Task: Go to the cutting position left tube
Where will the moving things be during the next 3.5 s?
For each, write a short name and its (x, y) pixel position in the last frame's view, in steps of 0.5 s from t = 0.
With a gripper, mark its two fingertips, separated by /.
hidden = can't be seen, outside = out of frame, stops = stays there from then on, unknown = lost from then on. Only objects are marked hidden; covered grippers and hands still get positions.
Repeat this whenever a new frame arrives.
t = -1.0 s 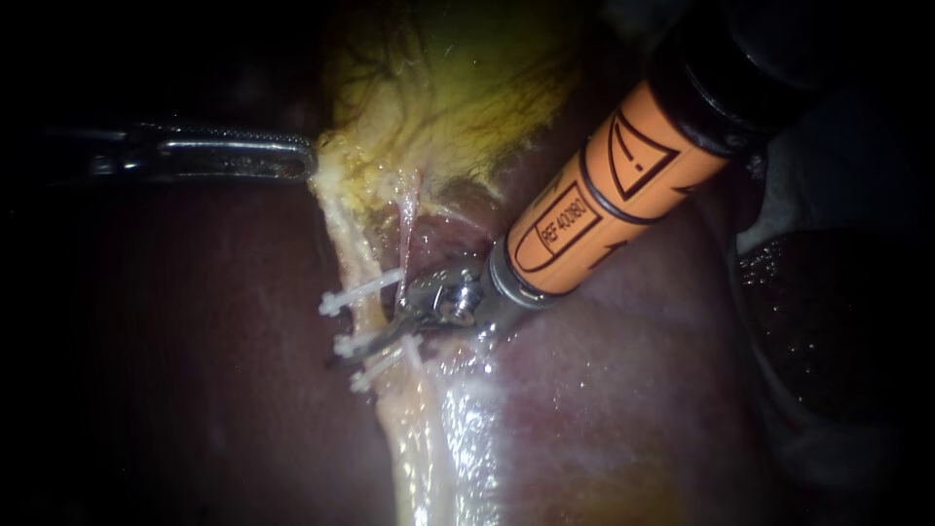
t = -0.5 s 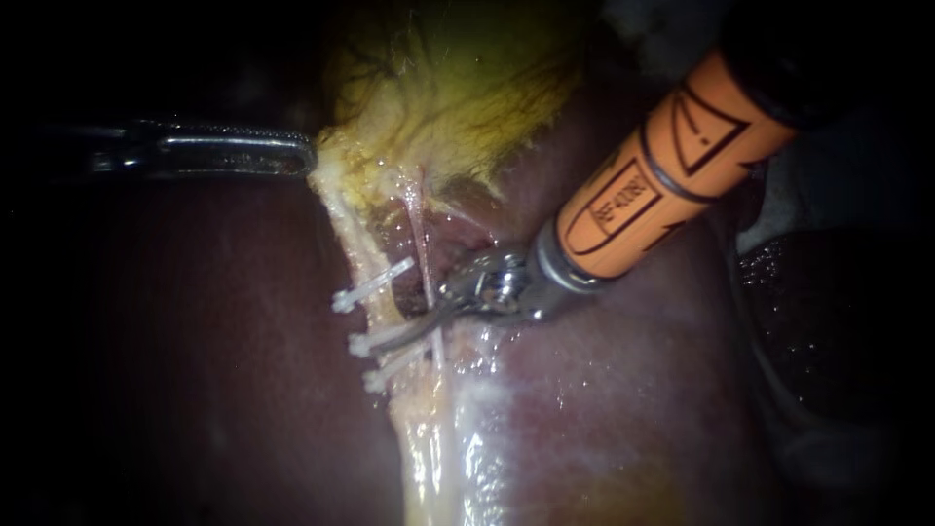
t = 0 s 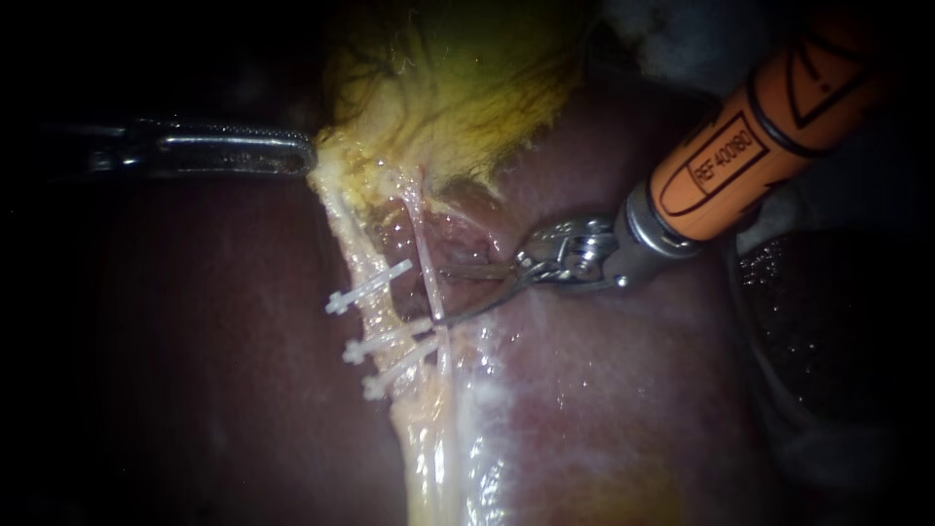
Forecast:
right gripper: (415, 336)/(440, 273) (462, 316)/(450, 256) (427, 346)/(413, 289) (410, 346)/(401, 296) (393, 346)/(389, 302) (360, 340)/(361, 306) (340, 354)/(330, 314) (335, 367)/(310, 323)

